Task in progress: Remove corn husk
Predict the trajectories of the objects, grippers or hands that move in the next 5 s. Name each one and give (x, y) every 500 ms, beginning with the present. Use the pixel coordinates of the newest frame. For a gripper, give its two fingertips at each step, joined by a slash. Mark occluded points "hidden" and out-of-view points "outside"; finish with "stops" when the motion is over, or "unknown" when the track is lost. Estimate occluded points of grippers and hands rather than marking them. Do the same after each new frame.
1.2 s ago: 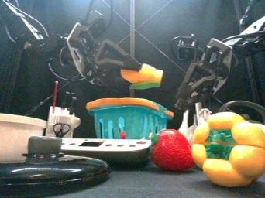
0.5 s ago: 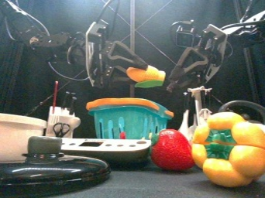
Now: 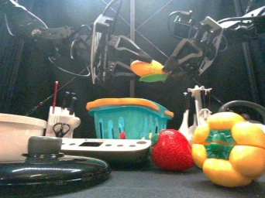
toy corn with green husk: (150, 71) (151, 67) (151, 63) (154, 61) (160, 62) (164, 58) (164, 60) (164, 63) (163, 66) (163, 68) (164, 69)
left gripper: (151, 61)/(142, 75) (152, 59)/(142, 73) (153, 57)/(143, 71) (150, 55)/(142, 68) (137, 54)/(137, 66) (142, 57)/(143, 64) (149, 58)/(149, 63) (153, 60)/(152, 64) (156, 62)/(154, 65) (158, 64)/(155, 66) (158, 64)/(155, 67)
right gripper: (164, 69)/(167, 80) (163, 65)/(167, 76) (163, 61)/(167, 71) (164, 59)/(168, 69) (171, 59)/(174, 70) (174, 53)/(176, 66) (174, 55)/(177, 68) (173, 59)/(176, 70) (173, 62)/(176, 73) (173, 64)/(176, 75) (173, 64)/(176, 76)

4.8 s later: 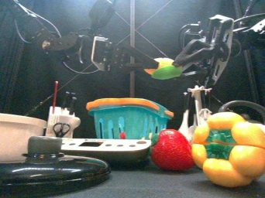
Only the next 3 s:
toy corn with green husk: (164, 69) (164, 69) (164, 70) (159, 64) (157, 59) (160, 59) (160, 61)
left gripper: (158, 64)/(155, 67) (159, 64)/(156, 67) (159, 66)/(155, 68) (155, 59)/(151, 64) (153, 53)/(148, 62) (158, 52)/(151, 62) (160, 53)/(152, 63)
right gripper: (173, 64)/(176, 75) (173, 64)/(177, 76) (173, 52)/(178, 77) (171, 47)/(173, 72) (168, 43)/(169, 70) (163, 47)/(165, 71) (162, 52)/(167, 67)

